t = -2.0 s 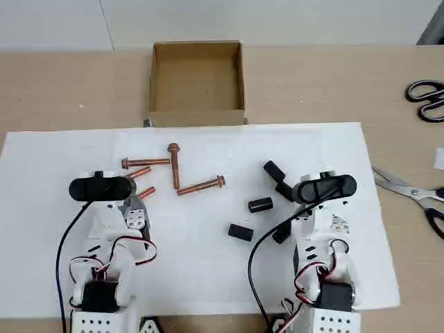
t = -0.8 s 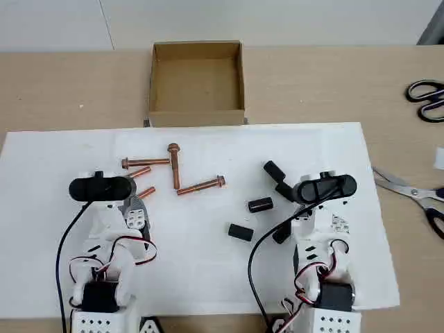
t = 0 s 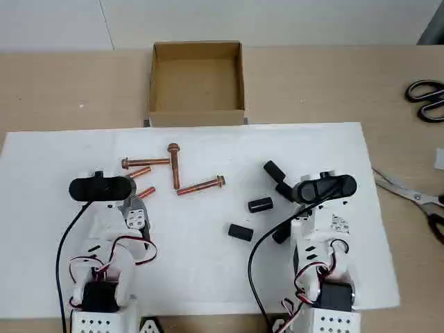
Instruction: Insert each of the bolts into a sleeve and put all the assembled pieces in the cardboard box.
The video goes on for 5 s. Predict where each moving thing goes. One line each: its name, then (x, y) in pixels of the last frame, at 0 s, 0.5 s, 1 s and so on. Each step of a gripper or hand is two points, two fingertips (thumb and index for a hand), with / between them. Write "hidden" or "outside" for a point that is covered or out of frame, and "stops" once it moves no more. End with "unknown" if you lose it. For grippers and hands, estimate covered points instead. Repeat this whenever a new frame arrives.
black-handled scissors: (421, 201) (425, 206) (425, 206) (425, 206) (425, 206) (425, 206) (425, 206) (425, 206) (425, 206) (431, 212) (440, 221)
left gripper: (129, 194)/(134, 194) (159, 199)/(164, 200) (140, 196)/(145, 196) (136, 180)/(142, 180) (126, 165)/(132, 165) (120, 158)/(125, 157) (113, 162)/(119, 162) (109, 170)/(115, 170) (113, 173)/(118, 173) (114, 176)/(120, 176) (115, 177)/(121, 177)
right gripper: (300, 203)/(305, 200) (300, 203)/(305, 200) (300, 203)/(305, 200) (302, 198)/(307, 197) (307, 183)/(312, 181) (313, 182)/(319, 182) (305, 185)/(311, 185) (290, 185)/(298, 182) (283, 183)/(295, 176) (275, 178)/(291, 168) (268, 174)/(285, 163)
human hand: outside outside outside (443, 153)/(436, 139) (432, 159)/(430, 144) outside outside outside outside outside outside

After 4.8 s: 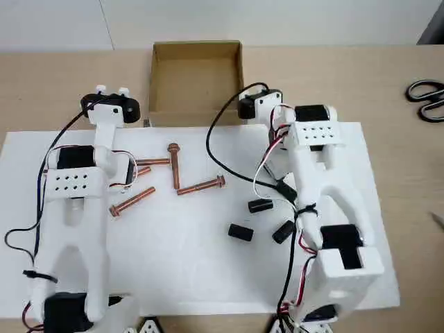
left gripper: (114, 176)/(120, 176) (116, 179)/(122, 179) (117, 180)/(122, 180) (123, 172)/(130, 173) (130, 165)/(140, 166) (143, 158)/(160, 160) (156, 155)/(177, 157) (164, 151)/(185, 153) (162, 139)/(184, 141) (158, 144)/(177, 144) (164, 155)/(180, 155)
right gripper: (269, 173)/(287, 162) (265, 175)/(283, 164) (268, 176)/(280, 166) (279, 170)/(292, 161) (291, 166)/(304, 158) (305, 170)/(318, 163) (312, 175)/(326, 168) (312, 178)/(325, 172) stops

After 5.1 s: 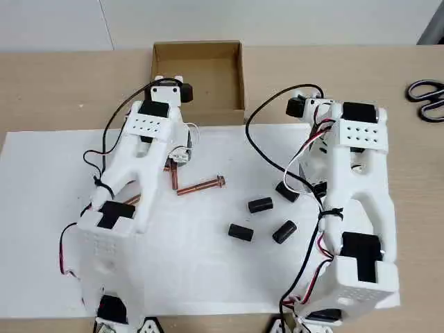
copper bolt: (173, 166) (174, 166) (174, 166) (171, 155) (169, 125) (144, 136) (144, 155) (154, 168) (170, 173) (184, 175) (192, 183)
left gripper: (165, 157)/(181, 157) (167, 157)/(180, 157) (170, 157)/(180, 158) (168, 146)/(178, 146) (164, 113)/(174, 114) (139, 126)/(149, 126) (137, 149)/(150, 146) (145, 163)/(159, 160) (160, 169)/(173, 164) (173, 170)/(188, 165) (180, 174)/(194, 171)
right gripper: (312, 178)/(325, 172) (312, 178)/(325, 172) (312, 178)/(325, 172) (316, 173)/(330, 167) (321, 194)/(336, 187) (316, 220)/(331, 213) (286, 208)/(301, 201) (246, 209)/(260, 201) (214, 215)/(227, 205) (204, 214)/(218, 205) (203, 213)/(218, 205)

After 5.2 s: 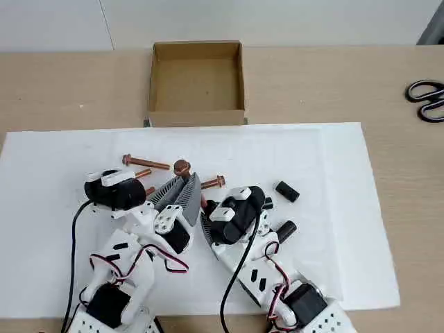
copper bolt: (192, 185) (193, 185) (201, 200) (204, 210) (205, 212) (206, 214) (207, 217) (207, 219) (210, 217) (234, 199) hidden
black sleeve: (212, 210) (207, 216) (210, 214) (208, 216) (208, 216) (207, 216) (208, 219) (208, 220) (211, 218) (234, 200) hidden
left gripper: (181, 176)/(195, 172) (182, 175)/(196, 173) (191, 191)/(204, 190) (195, 202)/(208, 200) (196, 205)/(210, 203) (195, 205)/(212, 206) (191, 202)/(214, 206) (186, 197)/(212, 202) (166, 186)/(180, 188) (127, 181)/(133, 181) (109, 183)/(115, 182)
right gripper: (203, 213)/(218, 205) (199, 220)/(214, 210) (203, 218)/(217, 208) (201, 219)/(215, 210) (201, 219)/(215, 210) (201, 220)/(215, 211) (201, 222)/(215, 213) (202, 223)/(216, 214) (202, 219)/(217, 210) (223, 196)/(239, 190) (232, 158)/(248, 153)

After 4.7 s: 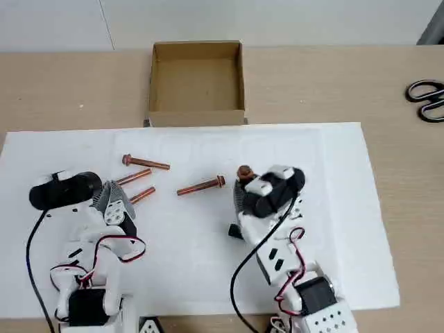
copper bolt: (248, 187) hidden hidden hidden hidden hidden hidden hidden (231, 86) stops
black sleeve: (248, 189) hidden hidden hidden hidden hidden hidden hidden hidden (232, 89) (232, 89)
left gripper: (108, 182)/(114, 181) (109, 183)/(115, 183) (110, 185)/(116, 186) (111, 190)/(116, 191) (111, 193)/(117, 194) stops
right gripper: (237, 182)/(253, 178) (229, 141)/(245, 136) (222, 104)/(237, 99) (220, 83)/(235, 78) (219, 74)/(233, 69) (219, 79)/(242, 70) (223, 93)/(252, 82) (232, 126)/(256, 118) (237, 162)/(258, 154) (237, 202)/(257, 190) (235, 228)/(253, 214)

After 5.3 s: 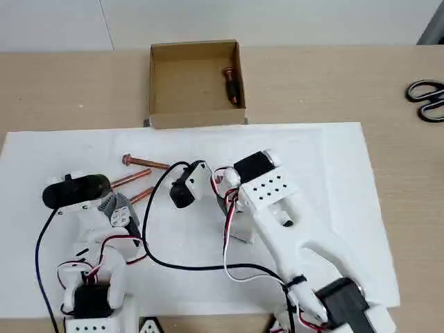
left gripper: (114, 192)/(119, 194) (114, 192)/(119, 194) (114, 192)/(119, 194) (114, 192)/(119, 194) (114, 192)/(119, 194) (110, 188)/(116, 189) (104, 181)/(110, 180) (98, 173)/(104, 172) (109, 167)/(116, 167) (125, 160)/(132, 162) (140, 154)/(148, 157)
right gripper: (233, 230)/(250, 214) (234, 233)/(247, 215) (234, 241)/(244, 223) (234, 241)/(243, 224) (234, 242)/(242, 227) (240, 236)/(248, 222) (250, 225)/(259, 212) (260, 214)/(270, 202) (275, 212)/(286, 201) (290, 211)/(303, 201) (306, 210)/(319, 201)

